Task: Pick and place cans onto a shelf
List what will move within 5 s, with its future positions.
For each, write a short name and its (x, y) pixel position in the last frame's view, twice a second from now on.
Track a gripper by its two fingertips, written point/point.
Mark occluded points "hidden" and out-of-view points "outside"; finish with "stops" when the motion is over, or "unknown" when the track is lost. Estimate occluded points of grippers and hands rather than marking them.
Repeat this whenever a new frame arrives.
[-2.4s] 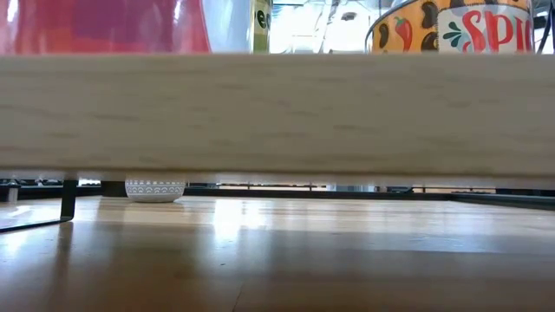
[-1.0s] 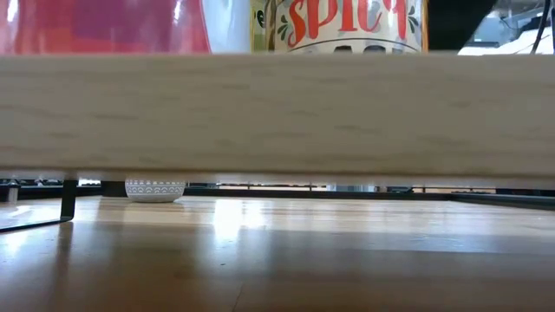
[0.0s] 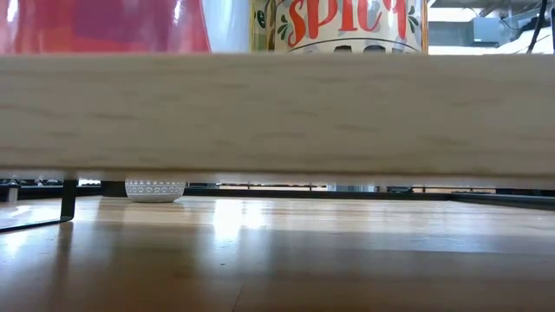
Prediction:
orange can labelled Spicy: (349, 49) (349, 49) (352, 51) (361, 65) (367, 90) (364, 105) (364, 103) (371, 105) stops
black robot gripper: outside outside outside outside (365, 87)/(399, 87) (359, 100)/(393, 100) (361, 87)/(391, 87) outside outside outside outside

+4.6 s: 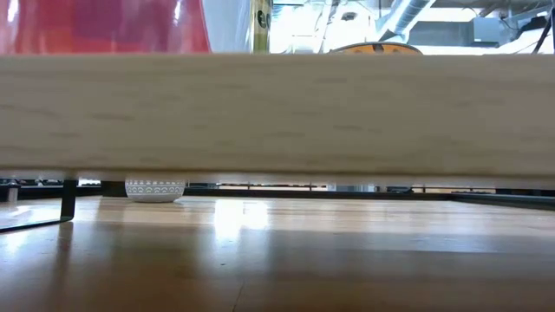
colourful can with smiling vegetable: hidden hidden (551, 22) (543, 25) (542, 26) (514, 29) (491, 30) (472, 30) (460, 30) stops

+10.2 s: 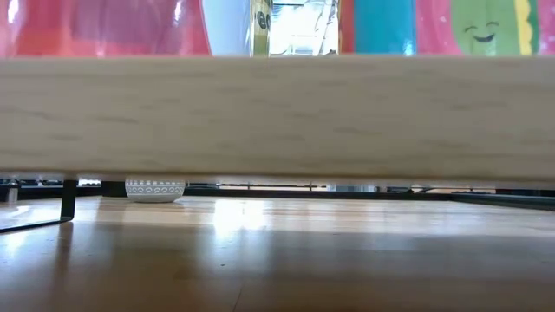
colourful can with smiling vegetable: (460, 30) (460, 30) (460, 30) (460, 30) (460, 30) (460, 30) (460, 30) (460, 30) (460, 30) (462, 29) (471, 23)

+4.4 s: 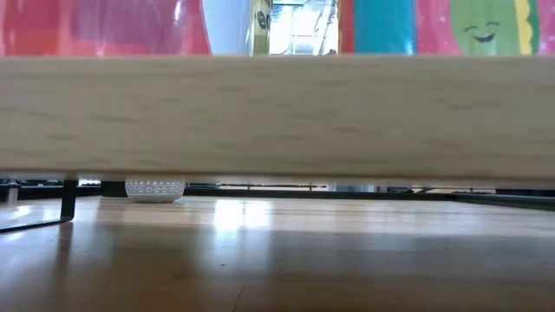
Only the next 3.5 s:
colourful can with smiling vegetable: (460, 30) (469, 24) (479, 19) stops
wooden shelf: (277, 117) (279, 111) (281, 104) stops

